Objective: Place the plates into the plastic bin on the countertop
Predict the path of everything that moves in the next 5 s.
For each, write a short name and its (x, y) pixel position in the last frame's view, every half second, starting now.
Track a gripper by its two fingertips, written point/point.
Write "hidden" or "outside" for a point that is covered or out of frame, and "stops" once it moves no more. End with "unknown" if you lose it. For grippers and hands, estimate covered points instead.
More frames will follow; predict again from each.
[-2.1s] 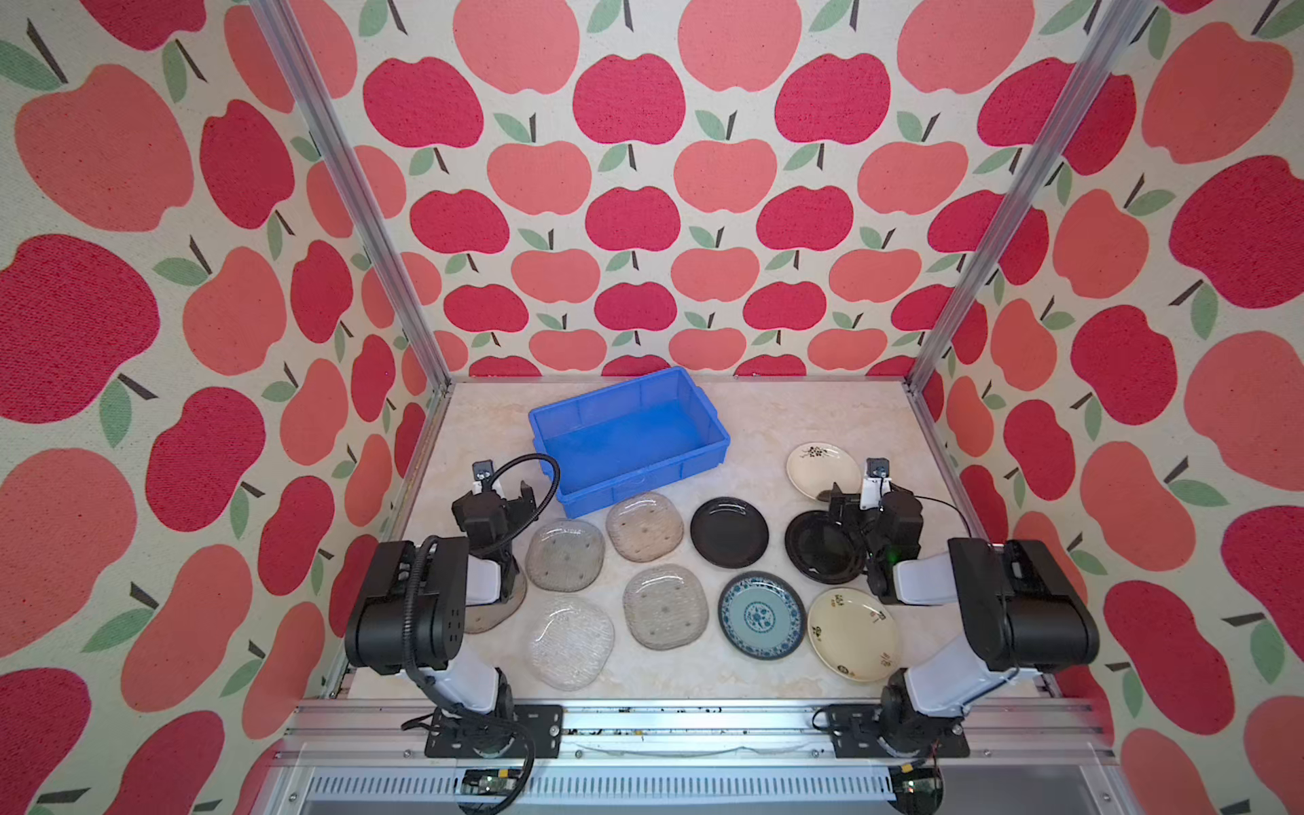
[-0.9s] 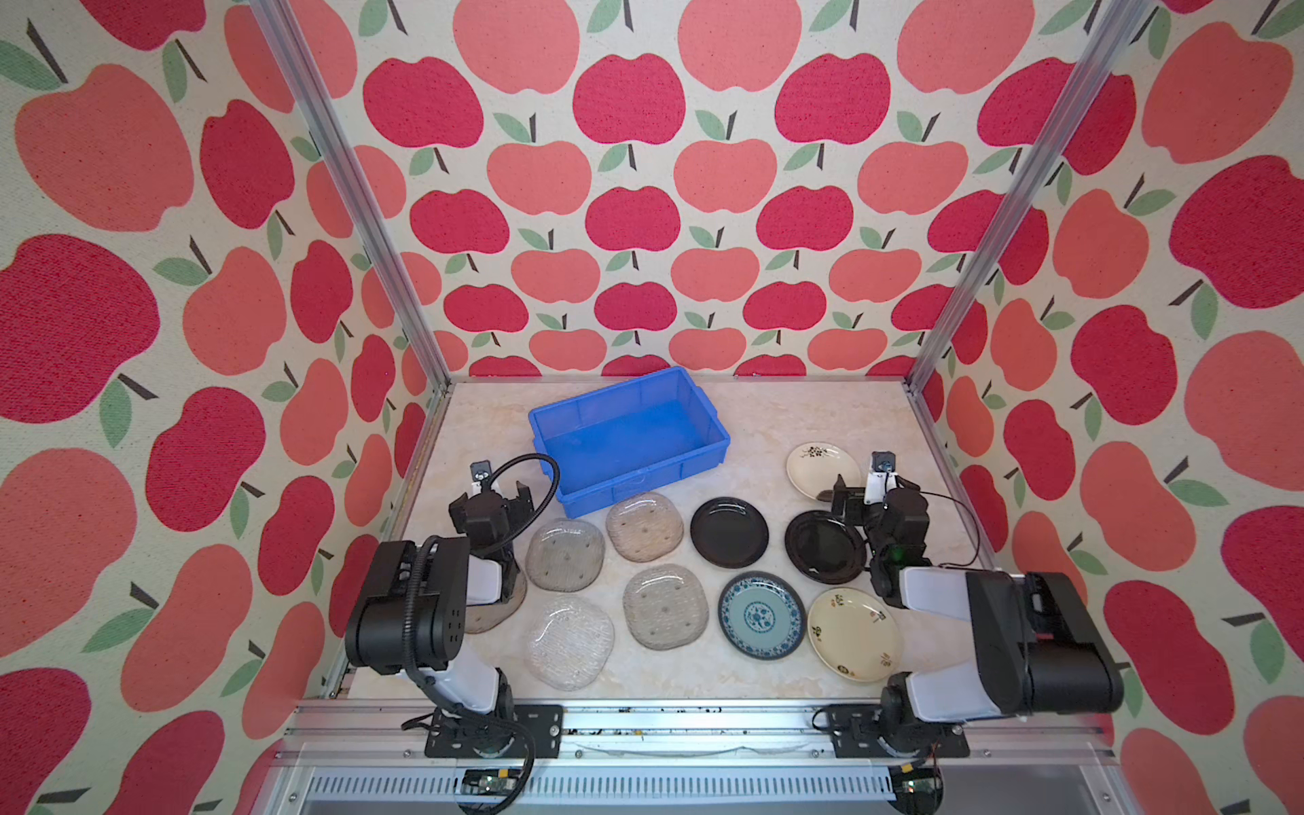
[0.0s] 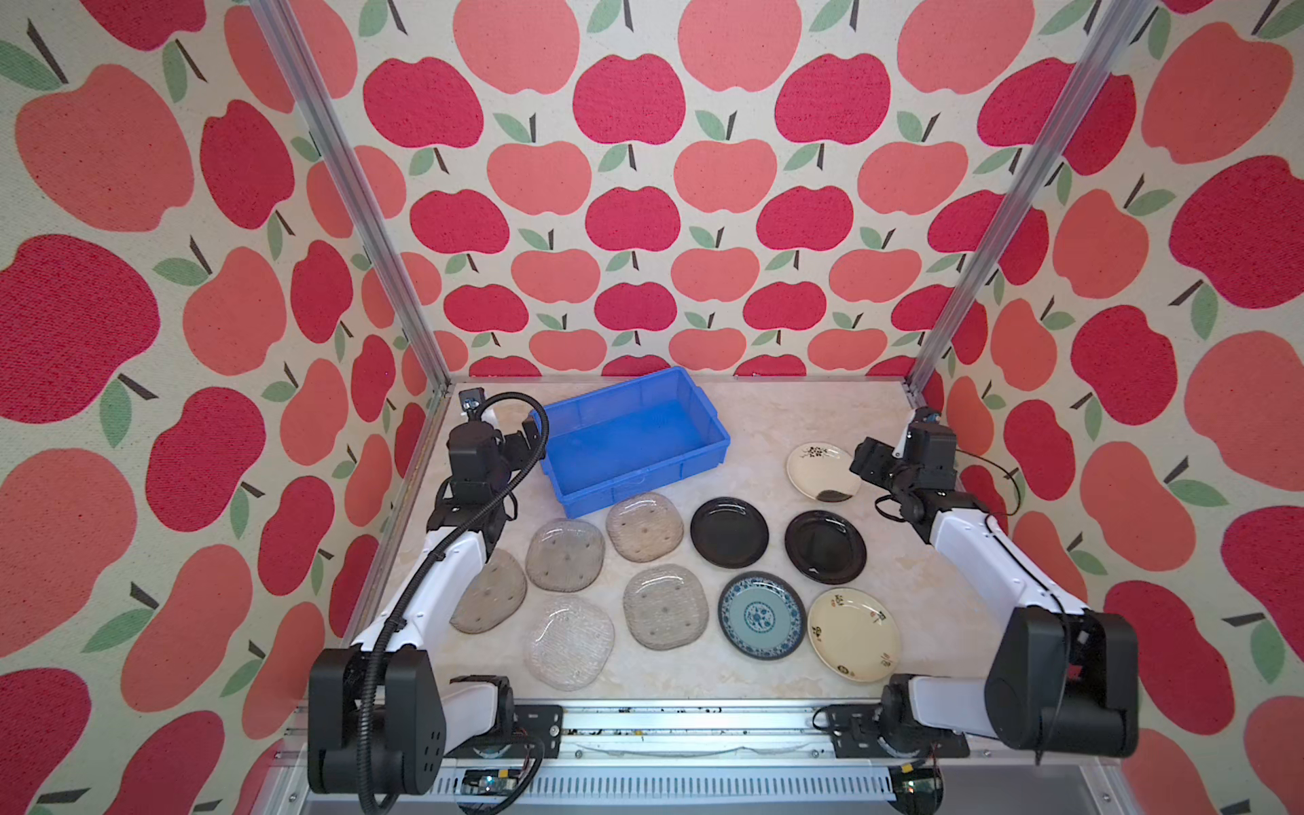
cream plate with dark patch: (823, 473) (823, 473) (823, 473) (823, 473) (820, 471) (817, 456) (788, 400) (691, 354) (620, 407) (598, 443) (593, 453)
left gripper: (489, 420)/(532, 426) (557, 413)/(573, 438) (573, 414)/(583, 438) (573, 414)/(583, 438) (573, 417)/(583, 441) (572, 418)/(582, 442) (570, 416)/(580, 441) (566, 410)/(575, 435) (557, 411)/(566, 435) (555, 422)/(565, 447) (557, 425)/(567, 450)
right gripper: (854, 467)/(870, 438) (865, 477)/(883, 454) (858, 487)/(872, 467) (851, 485)/(865, 470) (848, 485)/(854, 476) (846, 471)/(850, 464) (820, 412)/(824, 404) (725, 354)/(727, 347) (650, 400)/(652, 392) (627, 434)/(629, 425) (622, 435)/(626, 423)

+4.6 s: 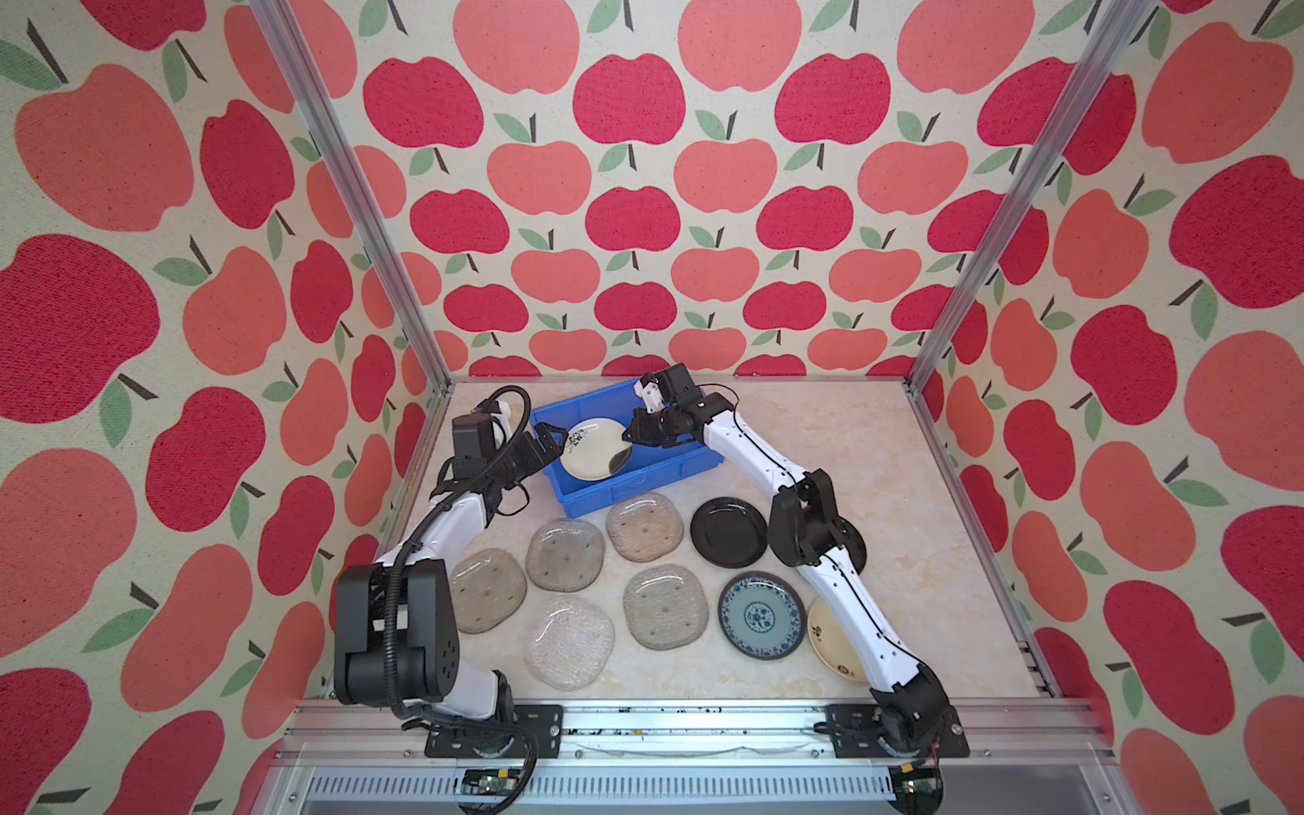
left gripper: (554, 424)/(564, 448) (558, 425)/(567, 450) (561, 427)/(569, 452) (593, 447)/(596, 473) (627, 493)/(627, 521) (632, 507)/(630, 535) (633, 507)/(631, 536) (630, 510)/(628, 537) (625, 511)/(623, 538) (619, 508)/(618, 535) (617, 500)/(615, 528)
right gripper: (623, 438)/(626, 430) (622, 435)/(626, 421) (620, 431)/(626, 413) (649, 429)/(656, 407) (681, 478)/(687, 456) (676, 508)/(681, 487) (671, 511)/(675, 493) stops

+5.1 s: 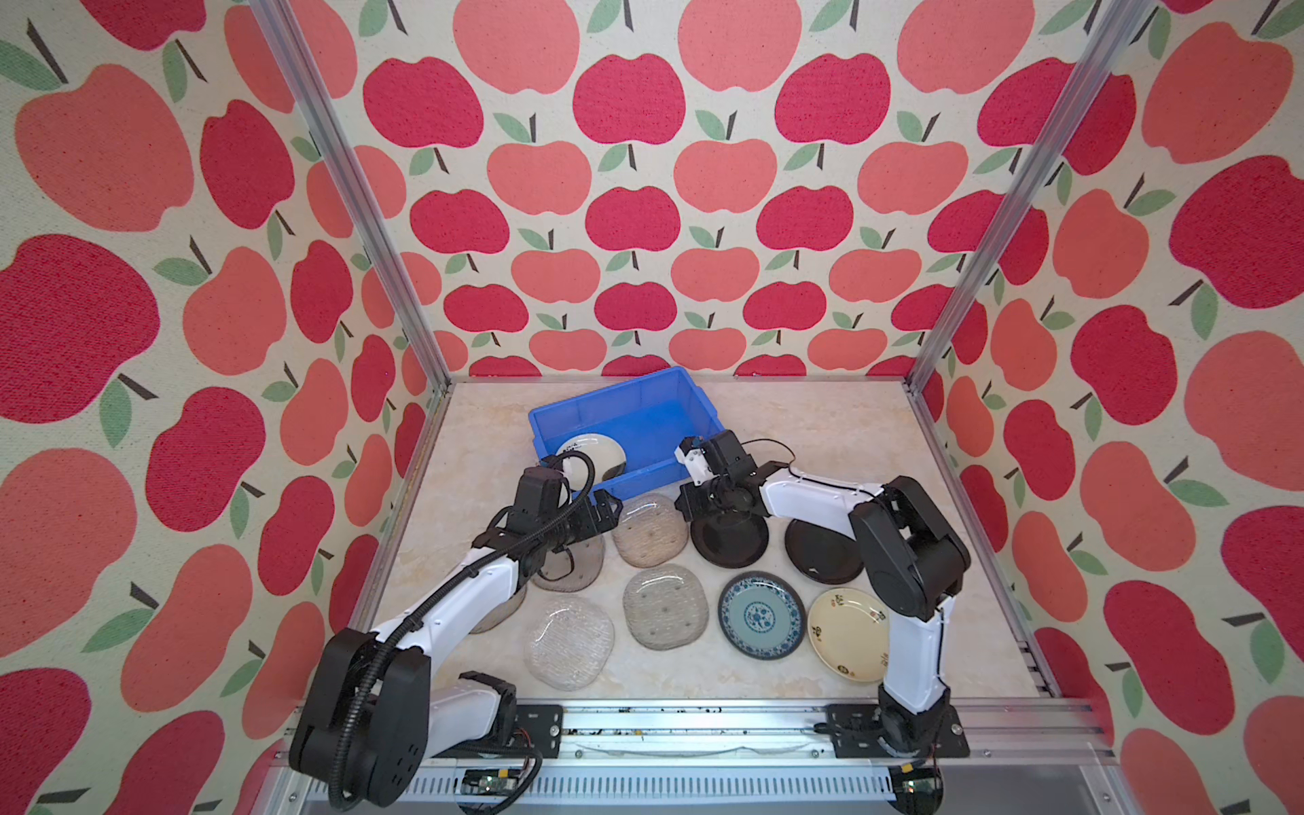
pinkish translucent plate: (650, 532) (659, 524) (660, 524) (660, 524) (660, 524) (663, 529) (665, 534) (666, 536) (666, 536) (670, 526) (663, 458)
left gripper: (617, 497)/(615, 526) (619, 501)/(619, 529) (631, 512)/(629, 537) (642, 518)/(640, 540) (647, 517)/(645, 539) (647, 529)/(645, 550) (647, 541)/(645, 560) (646, 545)/(645, 560) (645, 546)/(645, 556) (643, 536)/(643, 544) (634, 473)/(635, 481)
right gripper: (674, 509)/(677, 501) (688, 502)/(690, 494) (689, 501)/(691, 493) (689, 501)/(691, 493) (689, 501)/(691, 493) (692, 507)/(694, 499) (696, 514)/(698, 506) (697, 515)/(699, 507) (697, 515)/(699, 506) (701, 511)/(704, 494) (711, 467)/(712, 447)

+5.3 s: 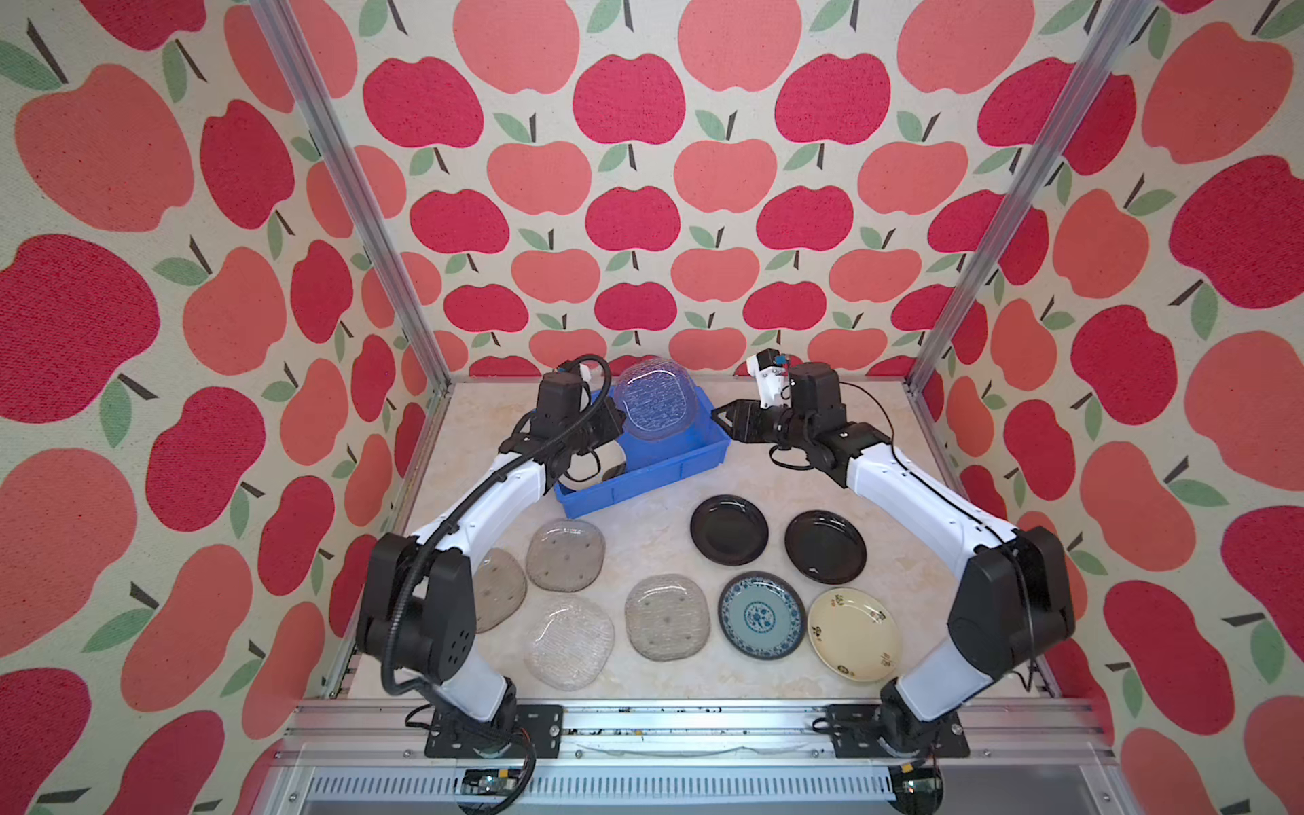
pinkish translucent plate: (654, 397) (656, 414) (657, 428) stops
gray translucent plate: (666, 617) (666, 617) (666, 617) (666, 617) (666, 617) (666, 617) (666, 617) (666, 611) (666, 604) (671, 561) (674, 528)
left gripper: (626, 416)/(628, 424) (630, 416)/(630, 424) (633, 424)/(633, 433) (639, 424)/(639, 440) (648, 417)/(648, 443) (653, 490)/(653, 518) (647, 511)/(647, 538) (642, 516)/(642, 543) (638, 517)/(636, 544) (641, 509)/(639, 534) (643, 501)/(641, 519)
right gripper: (719, 428)/(717, 407) (723, 420)/(723, 399) (718, 431)/(719, 412) (715, 469)/(717, 448) (715, 523)/(715, 499) (694, 574)/(696, 551) (691, 588)/(693, 569) (692, 587)/(694, 573) (695, 583)/(697, 573) (702, 542)/(704, 534) (704, 512)/(707, 501)

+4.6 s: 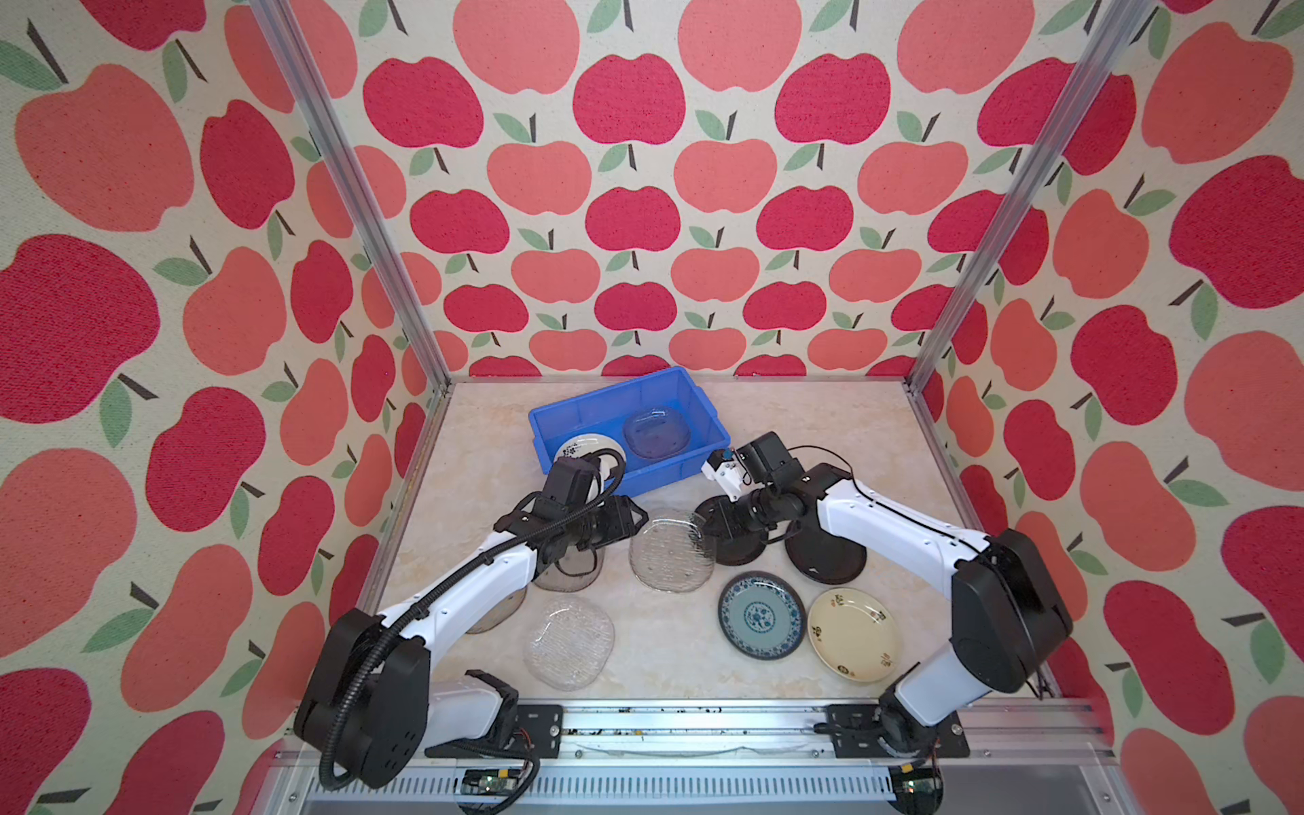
gray translucent plate: (672, 552) (674, 522) (667, 448) (655, 428) stops
left gripper: (642, 507)/(640, 532) (643, 499)/(641, 516) (636, 440)/(636, 450) (625, 421)/(625, 429) (625, 425)/(625, 433) (633, 427)/(632, 437) (644, 417)/(643, 434) (652, 405)/(652, 428) (635, 428)/(635, 452) (602, 488)/(600, 518) (573, 517)/(574, 548)
right gripper: (703, 534)/(705, 526) (705, 507)/(708, 495) (729, 444)/(733, 426) (735, 415)/(739, 393) (733, 413)/(737, 391) (731, 414)/(735, 393) (728, 414)/(731, 394) (725, 416)/(727, 395) (674, 490)/(679, 470) (639, 582)/(644, 561) (618, 622)/(622, 602)

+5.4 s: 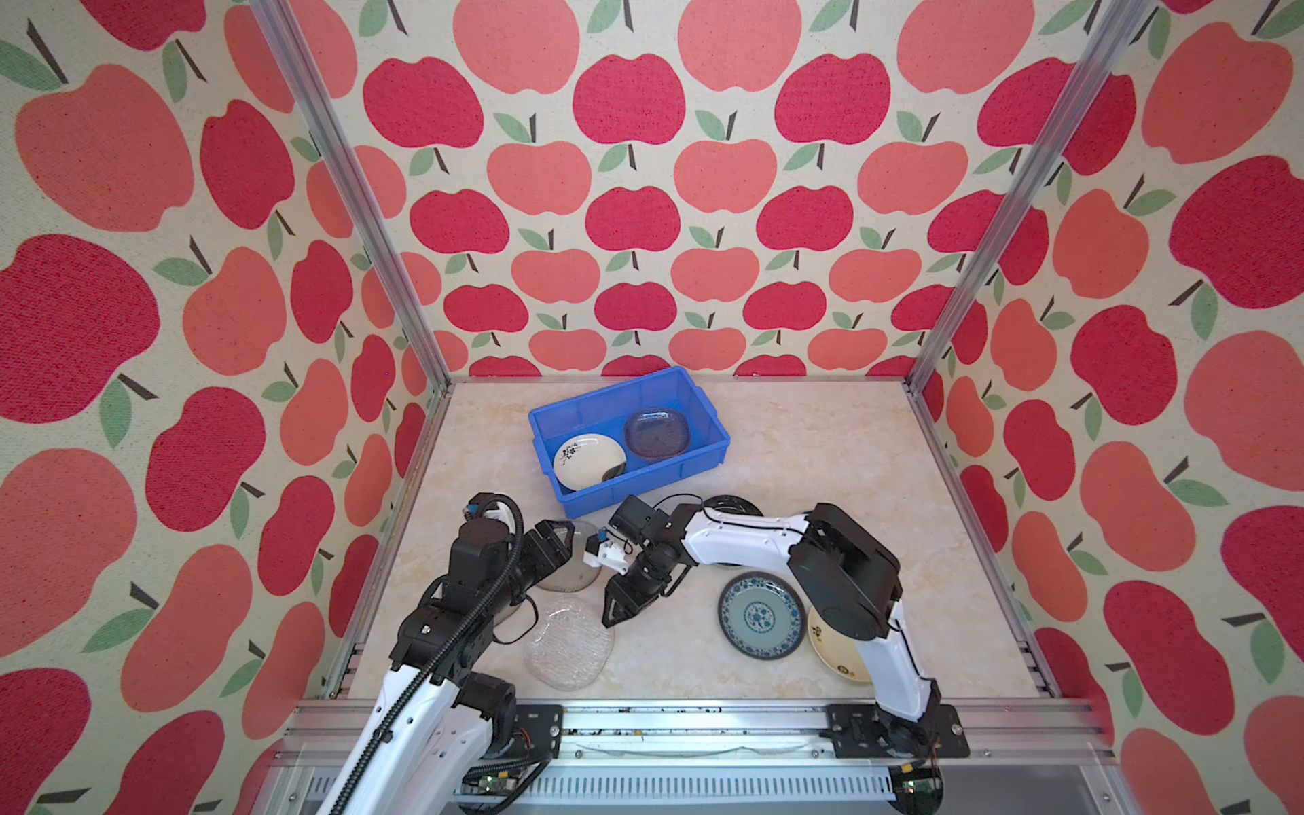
clear textured plate: (568, 642) (568, 644) (575, 646) (602, 619) (625, 578) (642, 547) (653, 526) (654, 521) (658, 465) (657, 433) (652, 426)
left gripper: (568, 524)/(570, 554) (560, 528)/(562, 558) (558, 530)/(560, 562) (577, 519)/(576, 549) (598, 505)/(596, 532) (618, 494)/(614, 519) (630, 488)/(626, 509) (630, 491)/(626, 502) (627, 448)/(626, 456) (628, 422)/(627, 430) (632, 418)/(630, 426)
right gripper: (605, 626)/(607, 607) (601, 623)/(603, 613) (609, 626)/(607, 617) (641, 600)/(639, 592) (664, 563)/(663, 555) (678, 533)/(678, 525) (687, 514)/(687, 505) (687, 510)/(687, 498) (708, 459)/(710, 440) (720, 430)/(722, 409) (721, 426)/(723, 405)

